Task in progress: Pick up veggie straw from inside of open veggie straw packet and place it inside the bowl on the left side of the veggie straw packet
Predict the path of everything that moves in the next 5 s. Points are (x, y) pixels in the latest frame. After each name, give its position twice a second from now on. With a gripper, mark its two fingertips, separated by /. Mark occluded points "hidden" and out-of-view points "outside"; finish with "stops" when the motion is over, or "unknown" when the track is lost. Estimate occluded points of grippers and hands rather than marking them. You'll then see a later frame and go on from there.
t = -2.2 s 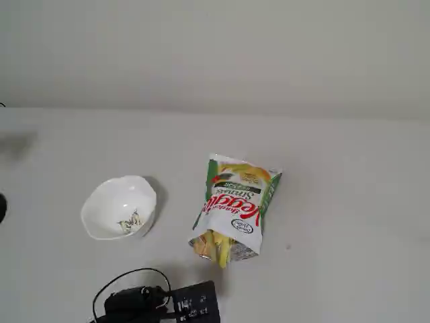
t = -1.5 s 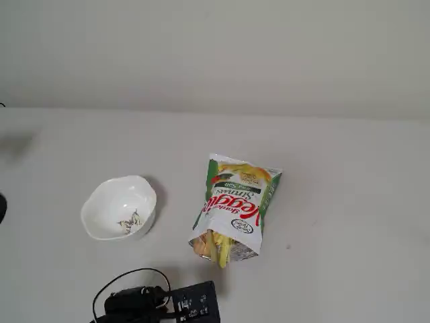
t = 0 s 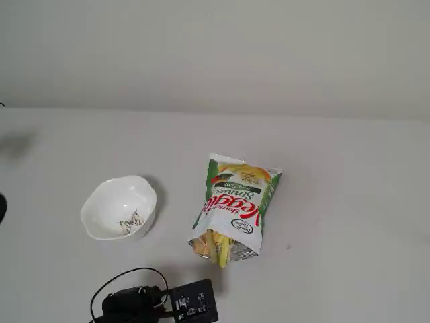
black robot gripper: outside outside (187, 283)/(181, 279) (198, 273)/(191, 268) (214, 264)/(205, 257) (224, 259)/(213, 251) (228, 255)/(216, 247) (230, 252)/(219, 244) (233, 250)/(223, 243) (233, 252)/(228, 248) (227, 260)/(222, 255)

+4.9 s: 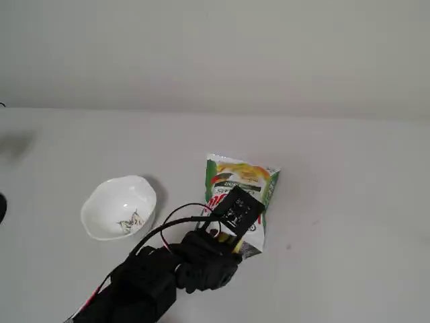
yellow veggie straw: (232, 253) (210, 265) (188, 278) (159, 253) (126, 203) (129, 209) (131, 215) (132, 219) stops
black robot gripper: (232, 257)/(226, 253) (210, 269)/(204, 265) (188, 282)/(182, 278) (159, 258)/(153, 253) (126, 209)/(120, 205) (129, 228)/(123, 221) (131, 248)/(126, 237) (137, 278)/(133, 267) (143, 308)/(142, 299) outside outside

